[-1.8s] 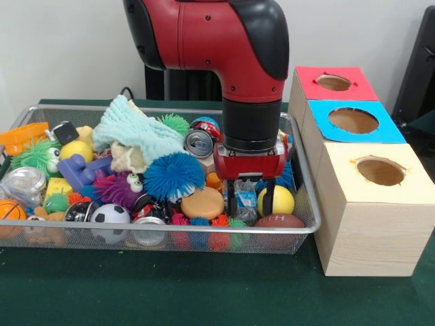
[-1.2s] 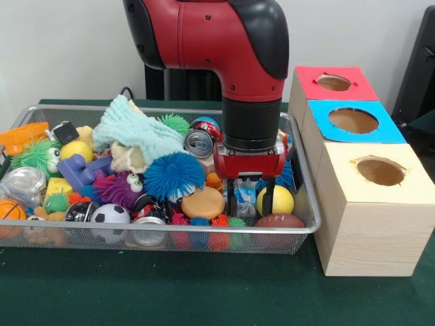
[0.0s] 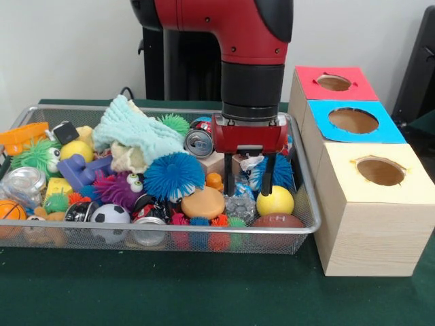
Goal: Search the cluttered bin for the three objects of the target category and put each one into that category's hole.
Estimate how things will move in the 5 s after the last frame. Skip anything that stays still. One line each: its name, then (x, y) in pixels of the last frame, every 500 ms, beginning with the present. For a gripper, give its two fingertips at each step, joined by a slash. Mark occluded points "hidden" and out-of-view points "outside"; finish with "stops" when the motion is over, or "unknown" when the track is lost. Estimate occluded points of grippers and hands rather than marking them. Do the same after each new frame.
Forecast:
crushed clear plastic bottle: (240, 199) (240, 199) (240, 199) (241, 199) (242, 199) (242, 200) (243, 200) (242, 200) (249, 168) (267, 114) (290, 67)
gripper: (257, 195)/(231, 196) (250, 197)/(225, 198) (248, 185)/(224, 186) (254, 185)/(231, 187) (256, 194)/(232, 196) (254, 195)/(231, 196) (248, 198)/(236, 199) (247, 196)/(236, 196) (256, 155)/(243, 155) (276, 103)/(262, 102) (298, 59)/(283, 59)

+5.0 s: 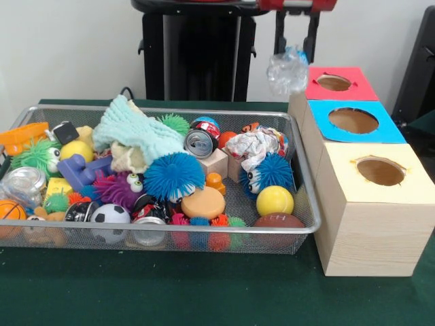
crushed clear plastic bottle: (290, 67) (323, 41) (337, 41) (339, 52) (337, 72) (343, 81) (349, 81) (349, 90) (349, 107) stops
gripper: (299, 58)/(284, 57) (336, 35)/(321, 35) (350, 34)/(337, 34) (345, 46)/(332, 46) (342, 72)/(329, 71) (351, 77)/(338, 76) (356, 75)/(344, 75) (355, 80)/(333, 79) (355, 82)/(330, 81) (356, 82)/(331, 81) (343, 88)/(339, 87)

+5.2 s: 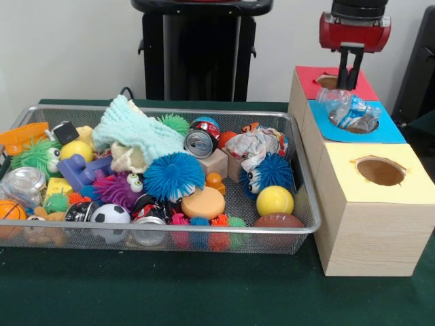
gripper: (341, 89)/(341, 89) (347, 91)/(347, 91) (351, 91)/(351, 91) (356, 81)/(356, 81) (357, 74)/(357, 74) (346, 83)/(346, 83) (331, 95)/(331, 95) (336, 101)/(336, 101) (351, 101)/(351, 101) (351, 101)/(351, 101) (340, 101)/(340, 101)

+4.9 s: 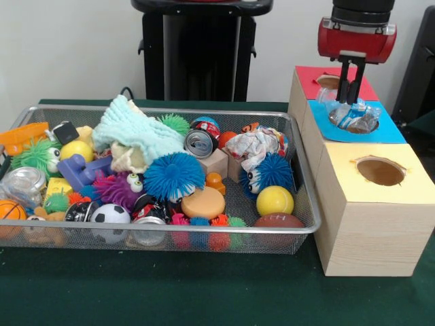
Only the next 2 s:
gripper: (340, 102)/(340, 102) (349, 92)/(349, 92) (358, 85)/(358, 85) (356, 92)/(356, 92) (348, 102)/(348, 102)

